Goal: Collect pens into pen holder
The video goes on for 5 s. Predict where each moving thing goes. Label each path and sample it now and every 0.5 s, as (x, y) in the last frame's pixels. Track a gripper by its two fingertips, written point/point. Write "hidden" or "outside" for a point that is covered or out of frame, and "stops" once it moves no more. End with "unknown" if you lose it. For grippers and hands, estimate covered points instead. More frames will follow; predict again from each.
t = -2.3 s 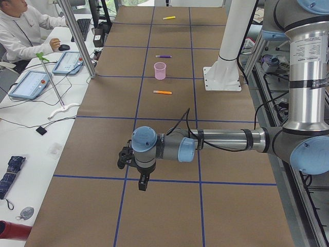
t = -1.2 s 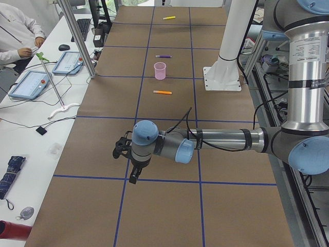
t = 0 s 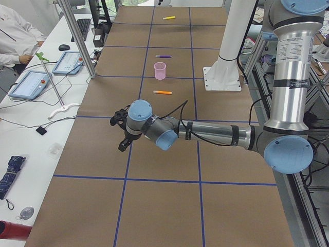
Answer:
robot's left gripper: (124, 149)/(135, 137) (134, 141)/(143, 130) (141, 140)/(150, 130) (141, 140)/(148, 131) (144, 138)/(147, 134) (144, 138)/(148, 134) (145, 139)/(148, 135) (146, 139)/(149, 135) (147, 138)/(149, 136) (148, 132)/(150, 130) (141, 102)/(142, 100)

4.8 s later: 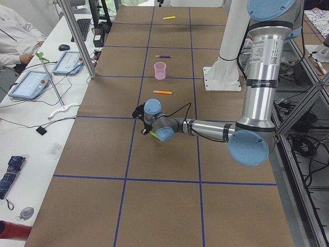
green pen: (157, 136) hidden hidden hidden hidden hidden hidden hidden (159, 68) stops
robot's left gripper: (144, 115)/(146, 113) (139, 76)/(140, 74) (150, 49)/(151, 47) (149, 44)/(151, 42) (147, 49)/(149, 47) (149, 55)/(151, 54) (153, 57)/(155, 55) (143, 61)/(150, 55) (125, 83)/(135, 74) (121, 93)/(132, 83) (122, 94)/(132, 83)
robot's right gripper: (160, 8)/(158, 3) (160, 8)/(159, 4) (160, 9)/(159, 5) (160, 9)/(159, 5) (160, 9)/(159, 5) (160, 9)/(159, 5) (160, 9)/(159, 5) (161, 10)/(160, 6) (165, 14)/(163, 10) (168, 16)/(166, 11) (168, 17)/(166, 12)

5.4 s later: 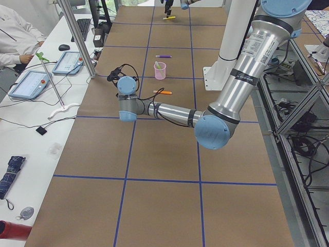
yellow pen: (169, 18) (169, 18) (169, 18) (167, 17) (162, 14) (157, 15) (151, 20) (147, 28) (153, 47) (154, 56) (157, 65)
robot's left gripper: (122, 94)/(132, 83) (122, 93)/(132, 83) (122, 93)/(132, 83) (122, 93)/(132, 83) (123, 95)/(133, 84) (116, 100)/(128, 89) (108, 115)/(122, 104) (110, 121)/(124, 110) (112, 125)/(125, 114) stops
robot's right gripper: (168, 19)/(166, 14) (169, 20)/(167, 16) (169, 20)/(168, 17) (168, 19)/(168, 18) (164, 17)/(163, 17) (155, 11)/(155, 11) (147, 9)/(146, 8) (145, 29)/(144, 29) (153, 49)/(152, 48) (153, 58)/(152, 57) (155, 60)/(154, 59)

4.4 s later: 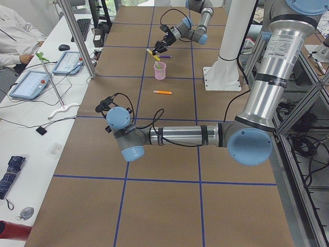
yellow pen: (153, 55) (156, 63) (159, 69) (159, 69) (160, 70) hidden hidden hidden hidden hidden hidden
robot's left gripper: (113, 127)/(126, 116) (113, 128)/(126, 116) (113, 127)/(126, 115) (110, 124)/(122, 111) (117, 110)/(125, 97) (134, 95)/(139, 84) (148, 90)/(151, 81) (152, 92)/(154, 84) (157, 92)/(158, 87) (157, 94)/(158, 89) (157, 94)/(158, 90)
robot's right gripper: (153, 57)/(152, 56) (154, 60)/(154, 59) (156, 58)/(153, 55) (153, 52)/(149, 50) (144, 49)/(143, 45) (145, 42)/(146, 38) (148, 39)/(147, 34) stops

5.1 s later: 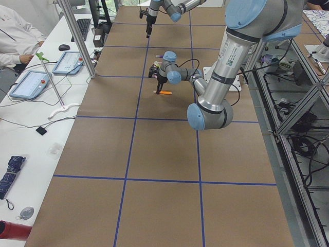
orange pen: (162, 92) (162, 86) (161, 79) (156, 60) (156, 59) (157, 60) (157, 61) (160, 68) hidden hidden hidden
robot's left gripper: (157, 94)/(158, 90) (157, 91)/(158, 89) (155, 76)/(155, 74) (151, 57)/(152, 55) (150, 50)/(151, 48) (151, 54)/(153, 53) (153, 56)/(155, 54) (152, 55)/(157, 50) (150, 64)/(158, 56) (145, 76)/(153, 67) (145, 78)/(152, 69)
robot's right gripper: (148, 39)/(147, 33) (148, 39)/(147, 33) (147, 38)/(147, 33) (147, 39)/(147, 33) (147, 38)/(146, 33) (147, 38)/(146, 33) (147, 38)/(146, 33) (147, 38)/(146, 33) (147, 42)/(148, 37) (154, 51)/(156, 46) (158, 57)/(159, 52)

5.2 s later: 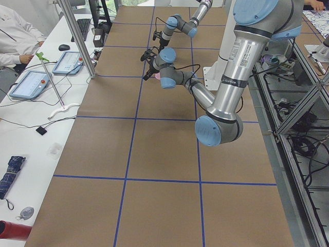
purple pen: hidden hidden hidden hidden hidden hidden (145, 41) (149, 47) (153, 55) hidden hidden
robot's right gripper: (158, 58)/(159, 53) (159, 58)/(159, 55) (159, 58)/(160, 55) (159, 57)/(159, 56) (151, 51)/(152, 50) (142, 38)/(143, 38) (141, 38)/(142, 38) (143, 47)/(144, 46) (148, 52)/(149, 52) (150, 54)/(151, 53) (148, 51)/(151, 48)

